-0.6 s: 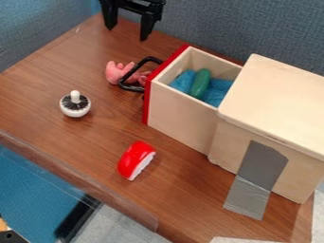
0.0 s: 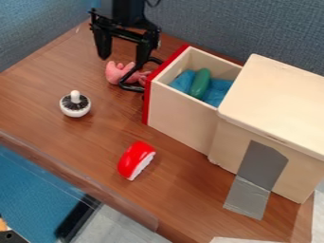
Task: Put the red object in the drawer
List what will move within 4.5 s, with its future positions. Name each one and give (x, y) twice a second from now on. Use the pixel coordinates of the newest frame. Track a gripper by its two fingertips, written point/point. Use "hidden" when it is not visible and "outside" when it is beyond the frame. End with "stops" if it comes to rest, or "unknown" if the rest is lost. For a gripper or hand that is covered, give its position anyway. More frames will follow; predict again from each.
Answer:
red and white toy sushi: (136, 160) (134, 159) (131, 159) (129, 156) (127, 149) (151, 101) (183, 87) (208, 77) (210, 84) (212, 91)
black robot gripper: (104, 59)/(139, 70) (103, 93)/(137, 108) (102, 128)/(135, 146) (103, 155)/(134, 175) (109, 155)/(131, 167) (135, 111)/(160, 120) (167, 97)/(192, 105) (191, 84)/(218, 92) (183, 80)/(215, 88) (175, 76)/(213, 85)

